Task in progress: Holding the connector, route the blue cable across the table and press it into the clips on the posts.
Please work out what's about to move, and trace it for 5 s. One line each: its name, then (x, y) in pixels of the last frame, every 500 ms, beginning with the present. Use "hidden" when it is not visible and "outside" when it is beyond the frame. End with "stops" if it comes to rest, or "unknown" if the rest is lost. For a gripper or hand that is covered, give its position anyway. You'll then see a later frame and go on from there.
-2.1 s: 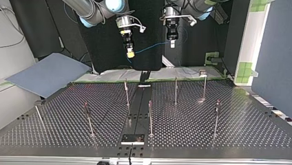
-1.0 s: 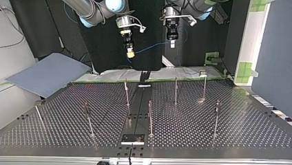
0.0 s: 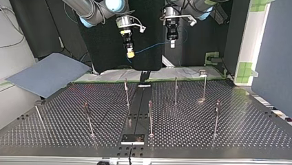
blue cable with connector: (173, 44) (173, 44) (173, 44) (173, 44) (173, 44) (173, 44) (176, 43) (176, 41) (175, 39) (176, 41) (179, 46)
robot's left gripper: (172, 47) (172, 47) (172, 47) (172, 47) (172, 47) (172, 47) (172, 47) (172, 44) (173, 39) (173, 40) (188, 47)
robot's right gripper: (131, 54) (131, 54) (131, 54) (131, 54) (131, 54) (131, 54) (136, 49) (136, 48) (136, 48) (136, 52) (140, 60)

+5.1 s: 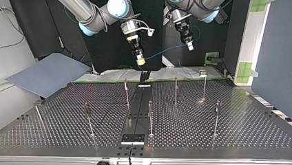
blue cable with connector: (180, 46) (183, 50) (186, 52) (190, 56) (194, 63) (198, 72) (202, 80) (206, 88) (208, 93) (210, 97) (210, 98)
robot's left gripper: (190, 49) (196, 56) (200, 59) (208, 63) (219, 75) (225, 83) (231, 91) (235, 96) (235, 102) (239, 105) (236, 105)
robot's right gripper: (141, 61) (146, 67) (152, 71) (159, 75) (165, 78) (167, 84) (169, 91) (171, 100) (173, 113) (174, 114) (172, 110)

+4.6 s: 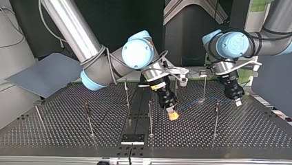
blue cable with connector: (210, 98) (210, 98) (211, 99) (210, 103) (210, 103) (211, 104) (210, 101) (210, 99) stops
robot's left gripper: (239, 105) (237, 106) (241, 115) (241, 120) (242, 115) (250, 110) (243, 103) (236, 94) (233, 93) (220, 95) (215, 102)
robot's right gripper: (174, 112) (172, 111) (169, 112) (166, 113) (167, 113) (168, 112) (170, 111) (170, 110) (169, 110) stops

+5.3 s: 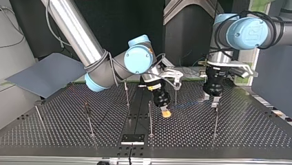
blue cable with connector: (208, 100) (208, 101) (208, 102) (208, 101) (207, 98) (204, 92) (200, 84) (197, 81) (197, 80) (197, 82) (196, 83)
robot's left gripper: (210, 103) (206, 111) (203, 111) (206, 111) (206, 105) (202, 96) (189, 80) (187, 69) (187, 73) (188, 78) (188, 82)
robot's right gripper: (167, 110) (167, 110) (167, 110) (168, 110) (167, 104) (164, 95) (162, 88) (159, 80) (158, 77) (157, 77) (156, 80)

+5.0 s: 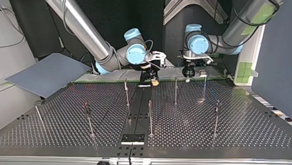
blue cable with connector: (196, 83) (195, 85) (194, 87) (194, 88) (193, 86) (191, 84) (190, 83) (189, 82) (188, 83) (188, 84) (188, 85)
robot's left gripper: (188, 82) (186, 84) (190, 92) (192, 93) (190, 88) (187, 80) (181, 74) (169, 74) (161, 77) (160, 83) (161, 89)
robot's right gripper: (156, 80) (153, 82) (150, 85) (148, 87) (145, 88) (141, 89) (140, 89) (138, 90) stops

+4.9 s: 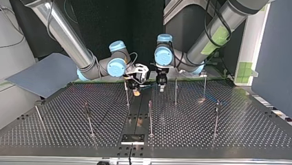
blue cable with connector: (188, 85) (188, 85) (188, 85) (188, 83) (186, 84) (184, 85) (181, 88) (180, 90) (178, 93) (176, 98) (175, 106)
robot's left gripper: (161, 88) (161, 89) (161, 88) (163, 84) (162, 87) (163, 91) (167, 100) (168, 104) (164, 106) (167, 113) (171, 125)
robot's right gripper: (138, 90) (138, 90) (138, 90) (136, 91) (132, 85) (129, 89) (122, 94) (119, 96) (121, 100) (116, 105) (113, 109)

